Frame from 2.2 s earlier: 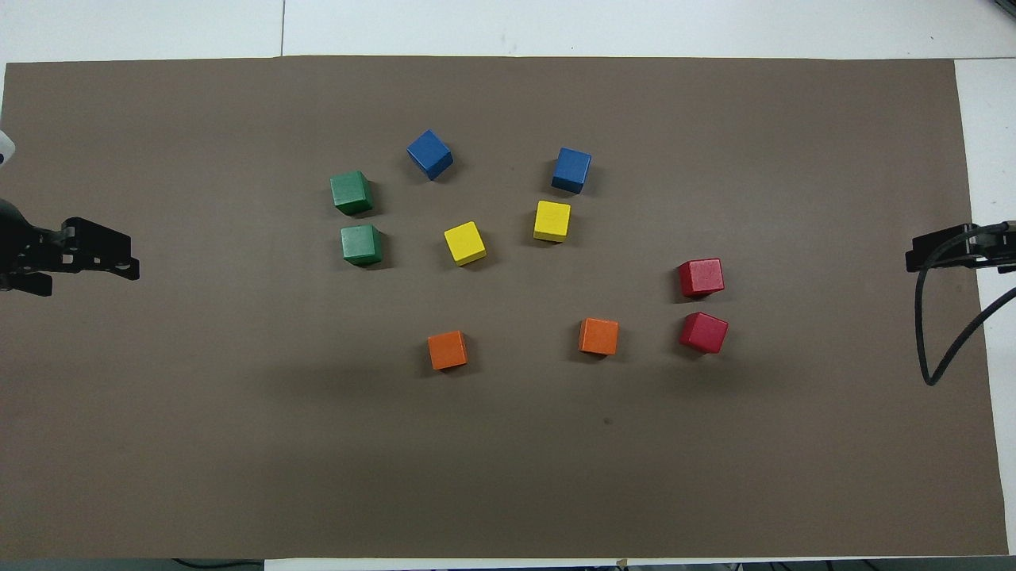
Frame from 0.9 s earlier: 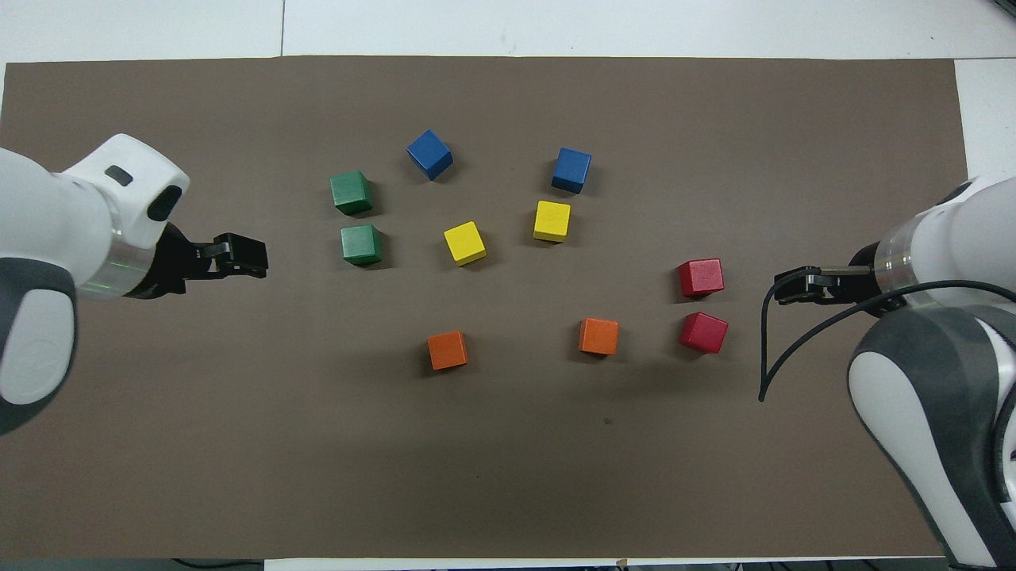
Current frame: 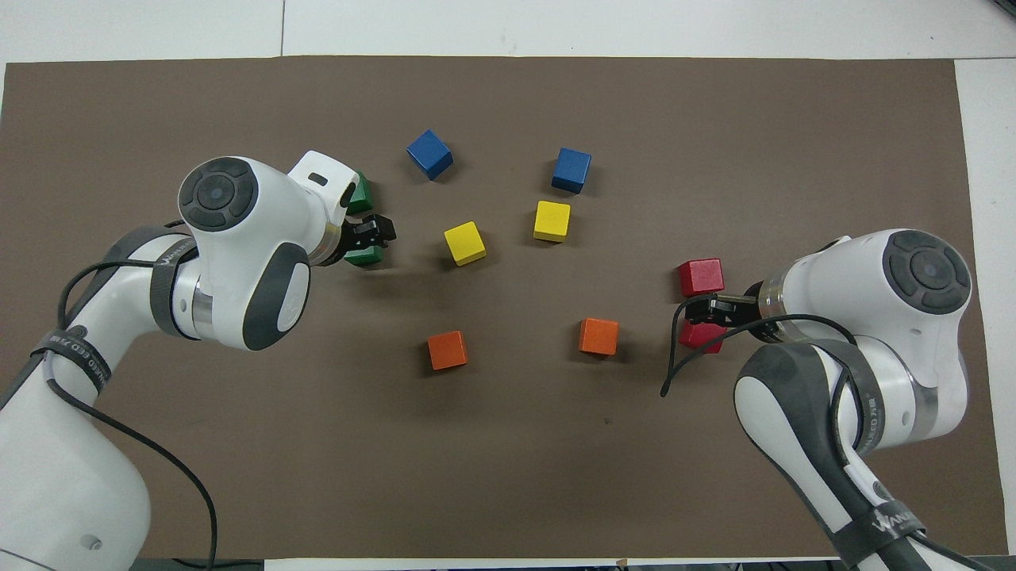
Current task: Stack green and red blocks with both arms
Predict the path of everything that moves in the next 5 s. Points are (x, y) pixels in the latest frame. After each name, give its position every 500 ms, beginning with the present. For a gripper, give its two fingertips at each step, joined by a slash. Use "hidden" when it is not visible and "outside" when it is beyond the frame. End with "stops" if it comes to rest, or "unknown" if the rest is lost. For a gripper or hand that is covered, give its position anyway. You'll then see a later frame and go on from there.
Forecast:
green block: (360, 244) (360, 244) (362, 245) (365, 245) (276, 234) (164, 244) (138, 254) stops
red block: (703, 332) (703, 332) (700, 332) (697, 334) (800, 297) (864, 266) (849, 268) (837, 273) (833, 274) (830, 273) hidden
robot's left gripper: (379, 239)/(325, 256) (384, 230)/(332, 248) (385, 233)/(338, 250) (381, 239)/(351, 248) (319, 226)/(288, 234) (175, 238)/(141, 243) (156, 254)/(124, 255) (163, 256)/(126, 257) (142, 223)/(82, 221) (300, 190)/(240, 195) (352, 172)/(298, 181)
robot's right gripper: (754, 327)/(694, 316) (743, 322)/(687, 311) (726, 318)/(676, 308) (704, 327)/(673, 321) (811, 284)/(774, 281) (891, 250)/(856, 250) (860, 251)/(828, 252) (848, 263)/(817, 263) (853, 263)/(814, 262) (858, 264)/(803, 264) (782, 267)/(722, 258)

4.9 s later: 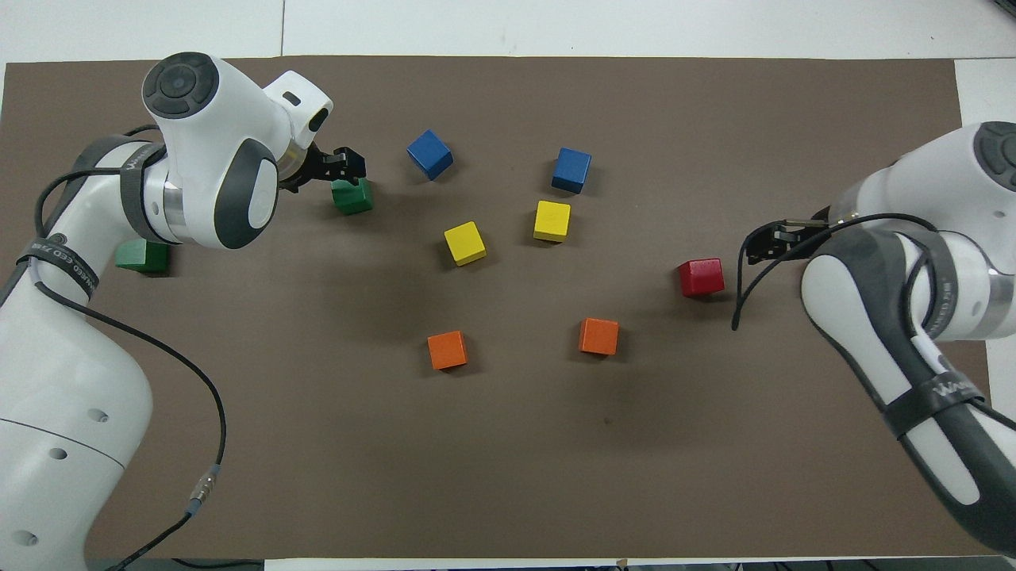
green block: (351, 194) (351, 194) (350, 194) (349, 195) (309, 187) (141, 197) (113, 224) (113, 238) stops
red block: (700, 278) (700, 278) (700, 278) (700, 278) (705, 280) (807, 258) (853, 253) (861, 258) (859, 263) stops
robot's left gripper: (351, 177)/(296, 184) (358, 167)/(304, 179) (372, 180)/(319, 189) (365, 189)/(334, 195) (340, 182)/(310, 188) (165, 192)/(128, 193) (137, 230)/(103, 226) (143, 239)/(111, 234) stops
robot's right gripper: (814, 264)/(754, 257) (740, 274)/(681, 262) (740, 277)/(683, 271) (736, 275)/(680, 271) (718, 277)/(686, 275) (817, 252)/(781, 251) (884, 244)/(849, 246) (872, 248)/(838, 250) (872, 257)/(837, 259) (867, 263)/(833, 265) (864, 267)/(831, 269)

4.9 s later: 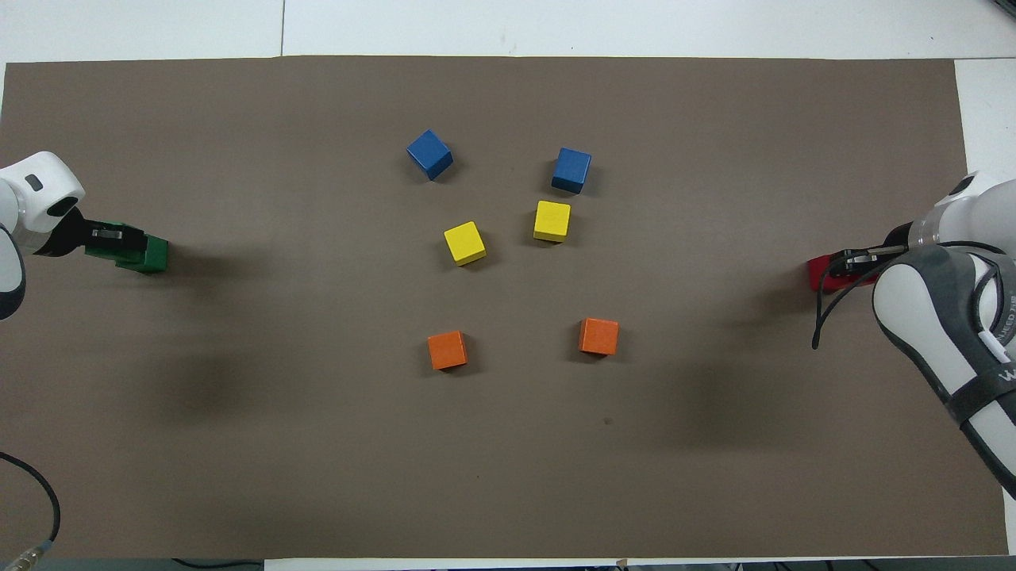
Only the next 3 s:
robot's left gripper: (138, 241)/(106, 239) (139, 238)/(105, 236) (143, 236)/(85, 231) (101, 198)/(34, 195) (72, 227)/outside (77, 250)/outside (69, 256)/outside
robot's right gripper: (865, 267)/(831, 269) (864, 267)/(831, 269) (868, 269)/(834, 270) (883, 267)/(827, 269) (892, 255)/(832, 258) (935, 254)/(862, 260) (1010, 270)/(926, 275)

